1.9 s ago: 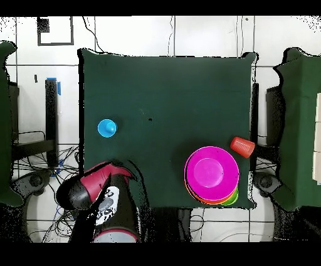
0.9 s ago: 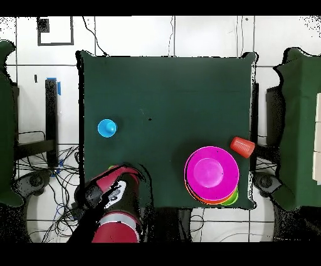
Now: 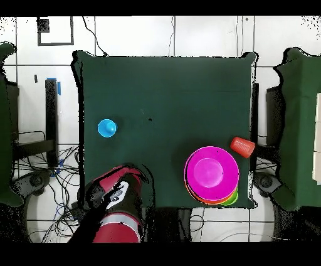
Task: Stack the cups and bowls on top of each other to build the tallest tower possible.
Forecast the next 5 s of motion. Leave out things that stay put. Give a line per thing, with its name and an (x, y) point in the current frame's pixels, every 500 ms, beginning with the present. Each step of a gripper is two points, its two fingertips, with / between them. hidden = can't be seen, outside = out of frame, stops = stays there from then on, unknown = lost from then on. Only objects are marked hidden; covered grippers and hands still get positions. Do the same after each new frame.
green cup: hidden hidden (116, 175) (116, 175) (116, 175) hidden hidden hidden hidden (150, 150) (170, 154)
gripper: (130, 178)/(130, 178) (130, 178)/(130, 178) (128, 177)/(136, 180) (128, 177)/(136, 179) (127, 175)/(135, 178) (118, 172)/(126, 175) (114, 168)/(122, 171) (115, 169)/(120, 171) (118, 169)/(118, 169) (137, 160)/(137, 160) (185, 157)/(185, 157)

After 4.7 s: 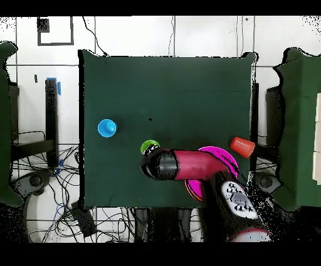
green cup: (150, 150) (184, 158) (178, 162) (177, 163) (193, 174) (199, 176) (200, 179) (200, 173) (209, 161) stops
gripper: (160, 154)/(160, 154) (194, 162)/(194, 162) (188, 166)/(188, 166) (188, 166)/(188, 166) (204, 178)/(204, 178) (210, 180)/(210, 180) (209, 183)/(209, 183) (205, 184)/(208, 185) (201, 182)/(211, 184) (200, 181)/(211, 183) (173, 179)/(183, 178)

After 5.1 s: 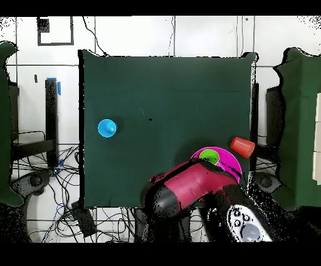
gripper: (167, 178)/(178, 177) (148, 174)/(158, 174) (144, 184)/(154, 186) (155, 186)/(164, 191) (169, 174)/(177, 180) (163, 168)/(172, 174) (158, 164)/(166, 170) (152, 159)/(160, 165) (138, 161)/(146, 166) (112, 164)/(120, 169) (99, 162)/(107, 167)

